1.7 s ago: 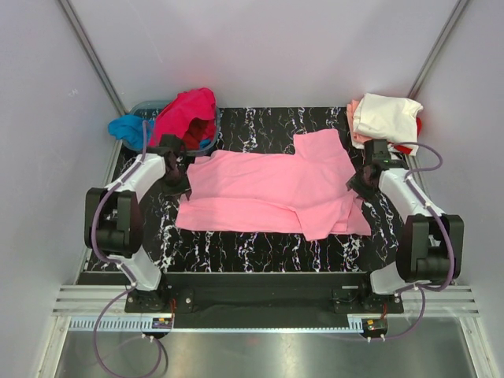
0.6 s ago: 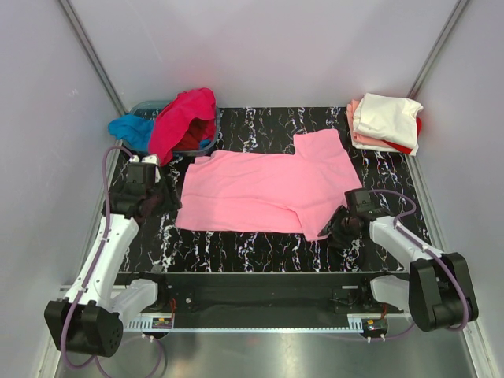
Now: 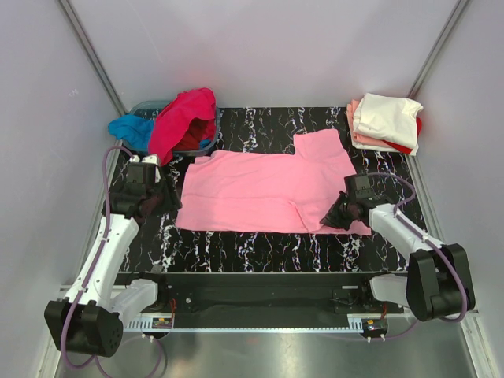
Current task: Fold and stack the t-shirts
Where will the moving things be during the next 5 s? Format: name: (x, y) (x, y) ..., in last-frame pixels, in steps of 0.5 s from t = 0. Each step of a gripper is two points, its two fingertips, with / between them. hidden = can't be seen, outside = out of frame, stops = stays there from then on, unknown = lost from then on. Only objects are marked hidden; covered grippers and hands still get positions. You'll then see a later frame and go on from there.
robot's right gripper: (322, 222)/(322, 222) (321, 195)/(321, 195) (318, 174)/(322, 176) (326, 151)/(342, 157) (325, 188)/(338, 194) (328, 183)/(328, 183) (341, 153)/(349, 158) (333, 121)/(348, 131) (327, 122)/(341, 131) (327, 127)/(327, 127) (323, 114)/(323, 114)

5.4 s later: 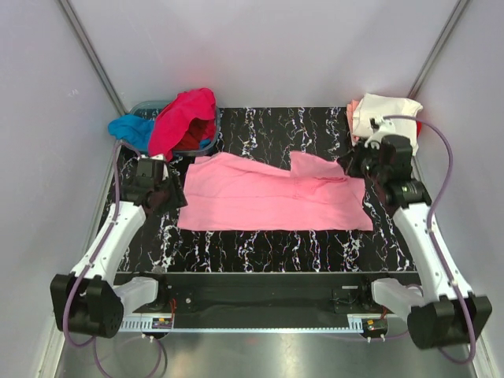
pink t-shirt: (274, 195) (275, 200) (277, 205) (276, 208) (275, 209) (275, 209) (275, 207) (277, 203) (281, 197) (283, 193) (281, 200)
robot's left gripper: (172, 208)/(187, 203) (190, 226)/(202, 220) (197, 246)/(210, 241) (197, 186)/(214, 181) (212, 161)/(228, 159) (213, 160)/(227, 159) (220, 161)/(220, 161) (205, 160)/(205, 160) (194, 155)/(194, 155) (190, 156)/(190, 156) (187, 170)/(187, 170)
robot's right gripper: (339, 159)/(339, 159) (353, 179)/(353, 179) (377, 191)/(377, 191) (375, 191)/(375, 191) (361, 192)/(361, 192) (356, 196)/(356, 196) (356, 196)/(356, 196) (359, 174)/(359, 174) (360, 132)/(360, 132) (353, 115)/(353, 115) (362, 139)/(362, 139)

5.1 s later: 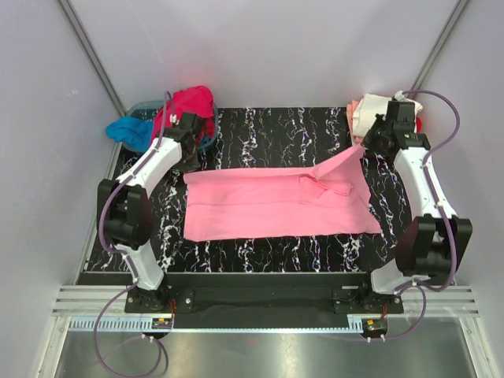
pink t-shirt: (281, 201) (278, 208) (277, 209) (277, 209) (267, 193) (275, 197) (278, 200) stops
robot's left gripper: (186, 172)/(186, 172) (184, 193)/(184, 193) (175, 205)/(189, 202) (195, 204)/(205, 203) (208, 216)/(214, 215) (264, 254)/(268, 254) (261, 247)/(281, 248) (229, 252)/(248, 252) (231, 268)/(248, 267) (237, 270)/(254, 268) (241, 270)/(258, 268)
robot's right gripper: (364, 142)/(364, 142) (370, 179)/(370, 179) (367, 190)/(385, 206) (329, 212)/(343, 226) (312, 160)/(325, 173) (281, 129)/(292, 140) (280, 124)/(291, 139) (313, 125)/(330, 140) (314, 250)/(335, 265) (316, 259)/(329, 268) (311, 262)/(317, 265)

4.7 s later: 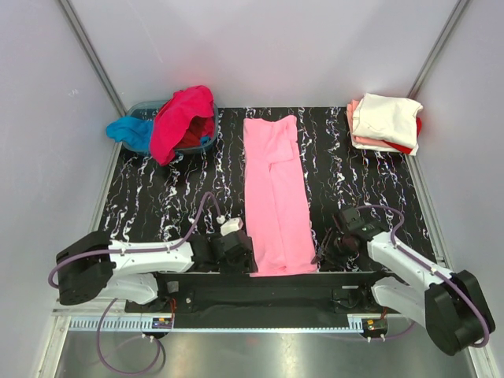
pink t-shirt: (278, 200) (278, 200) (278, 200) (278, 200) (277, 192) (275, 177) (274, 169) stops
robot's left gripper: (239, 270)/(256, 268) (245, 269)/(260, 267) (250, 267)/(254, 266) (251, 268)/(251, 268) (251, 239)/(251, 239) (248, 191)/(248, 191) (244, 178)/(244, 178) (244, 168)/(246, 168) (223, 149)/(237, 145) (220, 192)/(235, 188) (236, 215)/(249, 210)
robot's right gripper: (313, 262)/(321, 267) (312, 263)/(315, 265) (313, 263)/(313, 263) (315, 263)/(315, 263) (308, 236)/(308, 236) (307, 179)/(307, 179) (302, 165)/(302, 165) (301, 162)/(301, 162) (298, 145)/(314, 155) (305, 194)/(321, 205) (304, 204)/(313, 210)

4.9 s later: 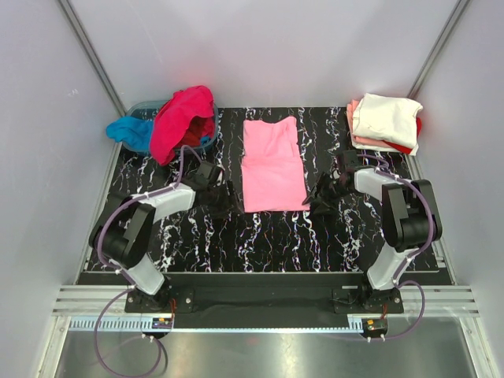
pink t-shirt: (274, 167) (274, 167) (274, 174) (276, 208) (280, 215) (282, 207) (282, 201) (282, 191) stops
robot's left gripper: (229, 217)/(243, 212) (247, 211)/(257, 208) (251, 215)/(251, 215) (251, 257)/(251, 257) (246, 240)/(246, 240) (246, 209)/(247, 209) (249, 195)/(250, 195) (241, 168)/(252, 165) (227, 173)/(247, 167) (232, 184)/(249, 179) (235, 180)/(252, 177)
robot's right gripper: (304, 204)/(315, 212) (307, 206)/(310, 208) (309, 210)/(309, 210) (318, 236)/(318, 236) (325, 231)/(325, 231) (323, 203)/(323, 203) (322, 189)/(322, 189) (301, 143)/(314, 150) (304, 166)/(320, 175) (303, 169)/(315, 179) (297, 163)/(307, 173)

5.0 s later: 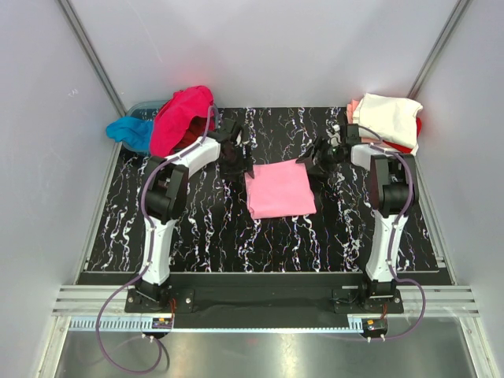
pink t-shirt: (280, 189) (279, 191) (289, 178) (333, 137) (363, 111) (377, 109) (376, 104) (378, 100) (383, 108) (385, 112) (384, 113)
robot's left gripper: (235, 180)/(252, 177) (235, 180)/(252, 176) (212, 208)/(232, 203) (213, 205)/(232, 200) (213, 201)/(231, 195) stops
robot's right gripper: (297, 163)/(306, 172) (294, 174)/(295, 174) (301, 160)/(301, 160) (338, 111)/(338, 111) (367, 91)/(367, 92) (385, 81)/(385, 81) (385, 78)/(385, 78) (393, 72)/(393, 72) (406, 91)/(406, 91) (415, 98)/(419, 100) (409, 104)/(430, 113)

